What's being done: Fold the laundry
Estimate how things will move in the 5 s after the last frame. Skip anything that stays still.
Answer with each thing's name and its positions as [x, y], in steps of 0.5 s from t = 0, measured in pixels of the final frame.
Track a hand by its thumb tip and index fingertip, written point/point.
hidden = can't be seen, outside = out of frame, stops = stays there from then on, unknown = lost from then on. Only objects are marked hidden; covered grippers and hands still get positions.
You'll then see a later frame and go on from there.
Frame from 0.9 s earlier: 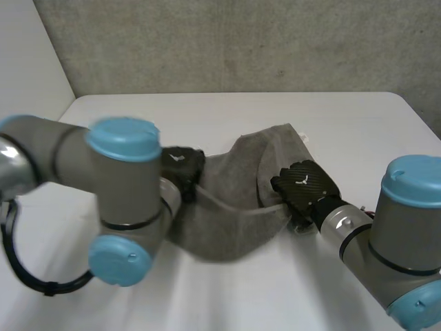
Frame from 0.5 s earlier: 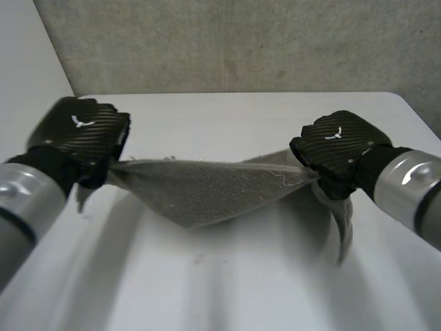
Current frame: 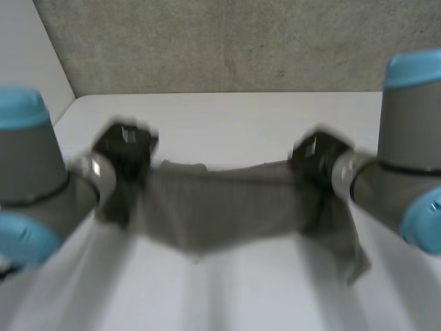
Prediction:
gray towel: [232, 208] [198, 55] [211, 96] [223, 137] [229, 173] [221, 119] [216, 48] [222, 133] [229, 219] [227, 200] [229, 203]
left robot hand: [141, 179]/[151, 162] [85, 53]/[96, 36] [82, 97]/[92, 80] [79, 141]/[88, 124] [75, 155]/[86, 141] [72, 137]/[85, 127] outside outside [108, 195]/[123, 181] [123, 169]/[141, 134] [114, 173]/[128, 110]
right robot hand: [304, 182]/[294, 168] [306, 84]/[289, 71] [335, 110]/[321, 95] [364, 136]/[353, 119] [383, 145]/[369, 128] [384, 136]/[365, 120] outside outside [351, 201]/[339, 188] [339, 177]/[327, 149] [359, 208]/[340, 159]

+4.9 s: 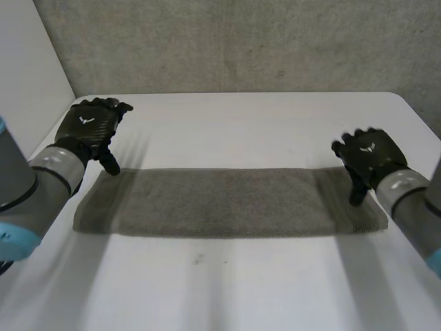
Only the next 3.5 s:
gray towel: [229, 203] [229, 203] [234, 209] [238, 214] [236, 214] [233, 214] [238, 213] [196, 216]
left robot hand: [115, 172]/[132, 109] [108, 179]/[116, 112] [110, 180]/[118, 113] [112, 181]/[120, 114] [117, 185]/[127, 117] [143, 197]/[160, 127] [170, 235]/[192, 174] [125, 194]/[139, 125]
right robot hand: [355, 202]/[334, 148] [374, 230]/[363, 205] [278, 220]/[265, 199] [196, 213]/[181, 195] [182, 218]/[164, 193] [278, 225]/[249, 166] [320, 229]/[307, 203] [157, 239]/[139, 219]

